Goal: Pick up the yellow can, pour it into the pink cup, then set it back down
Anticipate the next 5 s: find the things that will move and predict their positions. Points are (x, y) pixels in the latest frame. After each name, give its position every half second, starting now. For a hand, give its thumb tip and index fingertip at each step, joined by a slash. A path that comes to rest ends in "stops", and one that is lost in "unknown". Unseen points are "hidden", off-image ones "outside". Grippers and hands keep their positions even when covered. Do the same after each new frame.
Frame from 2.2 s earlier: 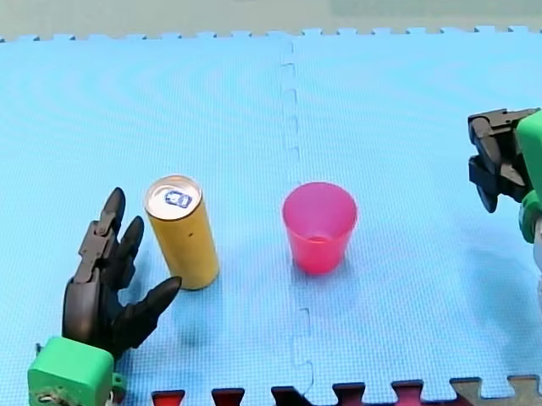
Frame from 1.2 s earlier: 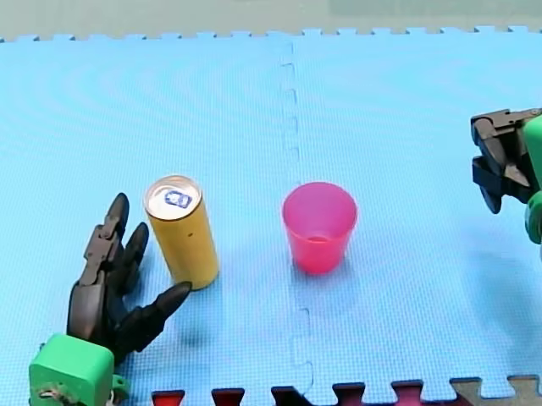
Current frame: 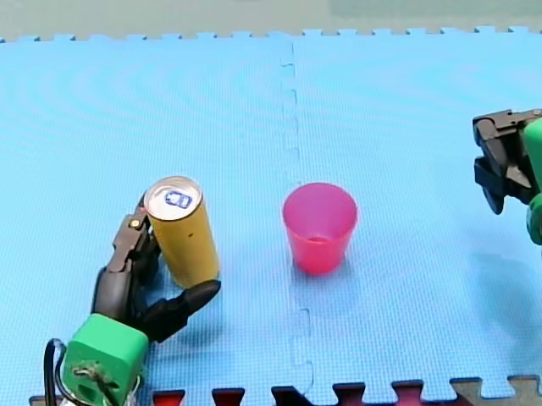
yellow can: (182, 233) (183, 230) (184, 229) (180, 221) (180, 216) (179, 204) (185, 189) (196, 175) (207, 162) (225, 142) (237, 126)
left hand: (218, 284)/(149, 191) (222, 270)/(158, 178) (219, 257)/(160, 171) (207, 235)/(160, 186) (205, 224)/(164, 190) (203, 215)/(166, 174) (209, 203)/(174, 156) (220, 191)/(187, 138) (233, 180)/(202, 120) (251, 165)/(225, 94) (263, 154)/(243, 78)
right hand: (498, 212)/(502, 176) (497, 214)/(502, 178) (497, 220)/(501, 184) (496, 222)/(499, 186) (495, 223)/(499, 187) (493, 225)/(496, 189) (489, 226)/(492, 190) (484, 226)/(487, 190) (479, 225)/(482, 189) (472, 222)/(473, 186) (466, 218)/(469, 181)

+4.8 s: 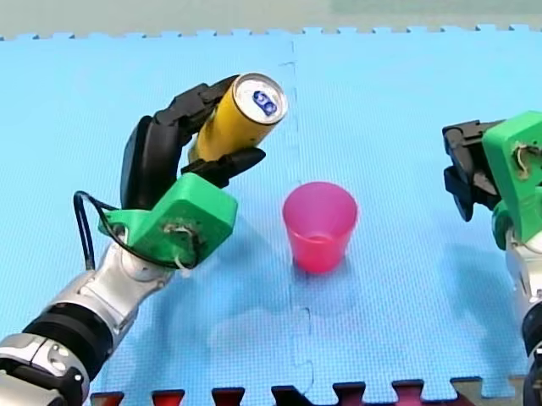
yellow can: (235, 127) (240, 124) (242, 131) (239, 134) (236, 134) (236, 131) (238, 130) (234, 121) (222, 131) (210, 147) (196, 160)
left hand: (263, 153)/(239, 78) (264, 156)/(249, 78) (261, 169)/(259, 89) (253, 172)/(258, 92) (248, 171)/(261, 93) (250, 169)/(265, 91) (251, 168)/(268, 90) (253, 157)/(251, 76) (249, 161)/(227, 83) (234, 166)/(197, 104) (217, 174)/(172, 130)

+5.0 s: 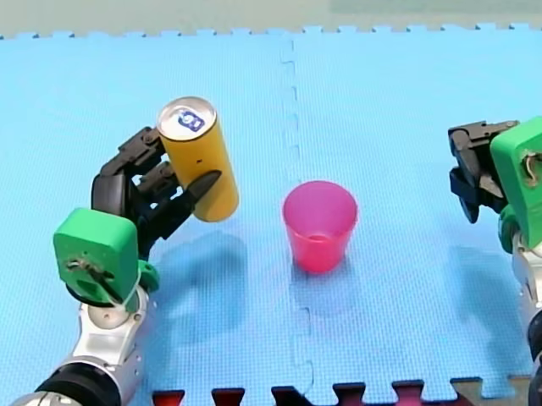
yellow can: (198, 159) (174, 178) (163, 216) stops
left hand: (218, 173)/(174, 129) (195, 189)/(152, 148) (189, 232)/(150, 173) (189, 239)/(148, 178) (184, 229)/(141, 186) (190, 228)/(128, 173) (197, 241)/(130, 167) (193, 247)/(126, 166) (165, 264)/(100, 178) (163, 268)/(98, 180) (168, 270)/(102, 176)
right hand: (473, 221)/(476, 184) (474, 219)/(477, 183) (478, 222)/(481, 185) (491, 222)/(494, 185) (502, 222)/(504, 186) (505, 223)/(508, 187) (500, 223)/(503, 187) (496, 223)/(500, 187) stops

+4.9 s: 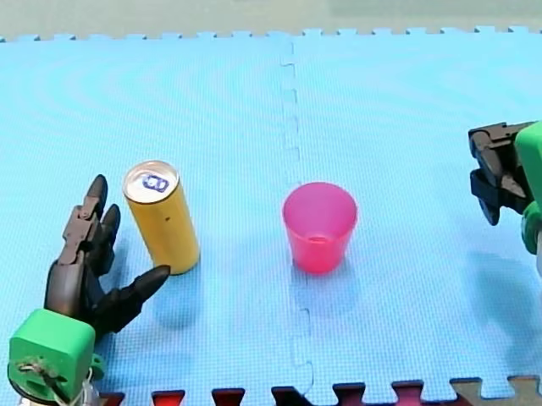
left hand: (168, 270)/(102, 177) (173, 268)/(108, 175) (173, 265)/(110, 174) (173, 258)/(111, 169) (172, 255)/(113, 167) (171, 255)/(113, 167) (170, 255)/(113, 167) (172, 256)/(116, 167) (172, 256)/(116, 167) (173, 252)/(116, 165) (172, 250)/(116, 163)
right hand: (494, 222)/(497, 186) (493, 224)/(496, 187) (492, 224)/(496, 188) (495, 222)/(498, 186) (486, 221)/(490, 184) (459, 218)/(464, 181) (440, 214)/(448, 179) (445, 213)/(452, 177) (450, 212)/(455, 177) stops

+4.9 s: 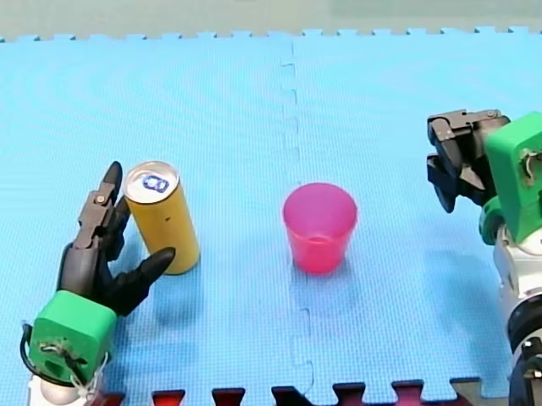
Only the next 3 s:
left hand: (173, 250)/(117, 164) (170, 248)/(114, 162) (166, 246)/(111, 160) (163, 250)/(108, 165) (161, 253)/(106, 167) (159, 251)/(102, 166) (158, 249)/(100, 164)

